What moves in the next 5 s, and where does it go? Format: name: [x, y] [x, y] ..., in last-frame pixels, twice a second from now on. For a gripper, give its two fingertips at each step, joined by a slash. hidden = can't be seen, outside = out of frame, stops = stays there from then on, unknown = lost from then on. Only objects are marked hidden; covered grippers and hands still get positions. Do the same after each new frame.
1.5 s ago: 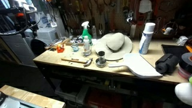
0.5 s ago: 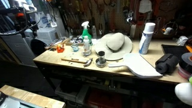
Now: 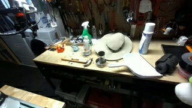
gripper: [36, 37]/[25, 38] [37, 36]/[26, 37] [51, 35]/[43, 35] [68, 39]/[62, 39] [68, 43]/[64, 43] [69, 44]/[66, 42] [73, 47]/[72, 44] [72, 50]/[72, 48] [71, 50]/[71, 48] [72, 47]/[71, 44] [75, 45]/[74, 42]

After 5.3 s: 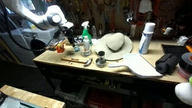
small translucent blue cup: [76, 48] [76, 48] [76, 48] [73, 49] [68, 45] [66, 41] [66, 37] [67, 38] [69, 39] [70, 40] [71, 40]
gripper: [75, 46]/[75, 42] [76, 50]/[77, 48] [76, 50]/[76, 49] [74, 49]/[74, 49] [67, 47]/[67, 47] [67, 43]/[67, 43] [65, 39]/[65, 38] [67, 40]/[67, 39] [69, 41]/[69, 40] [70, 41]/[70, 40] [72, 41]/[71, 40]

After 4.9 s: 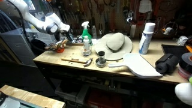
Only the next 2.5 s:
gripper: [72, 41]/[71, 40] [69, 42]/[69, 41] [69, 43]/[69, 41] [67, 41]/[66, 37] [67, 40]/[64, 36] [65, 37]/[59, 33]

